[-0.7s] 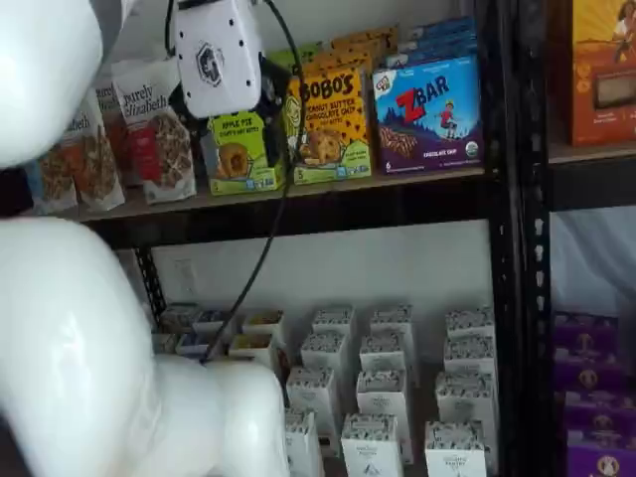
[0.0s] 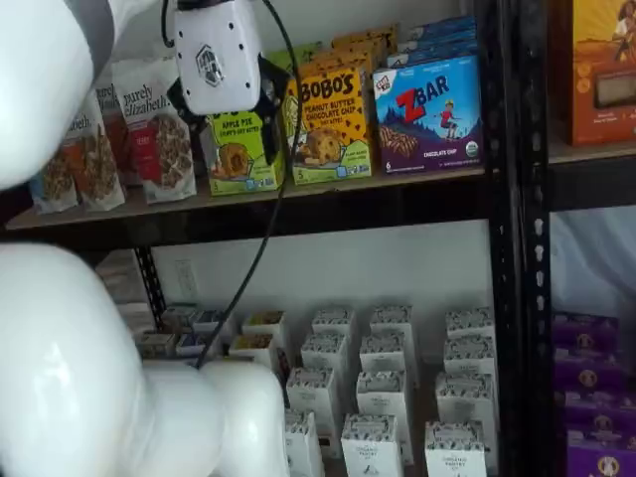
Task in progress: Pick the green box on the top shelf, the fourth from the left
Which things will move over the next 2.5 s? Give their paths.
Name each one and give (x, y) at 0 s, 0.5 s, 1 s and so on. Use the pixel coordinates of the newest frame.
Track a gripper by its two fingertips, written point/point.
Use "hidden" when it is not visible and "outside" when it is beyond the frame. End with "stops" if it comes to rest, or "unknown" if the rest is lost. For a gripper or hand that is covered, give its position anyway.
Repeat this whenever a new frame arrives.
white gripper with black fingers: (204, 171)/(270, 164) (211, 152)/(269, 146) (204, 140)/(262, 134) (203, 133)/(258, 126) (207, 120)/(257, 112) (210, 105)/(257, 97)

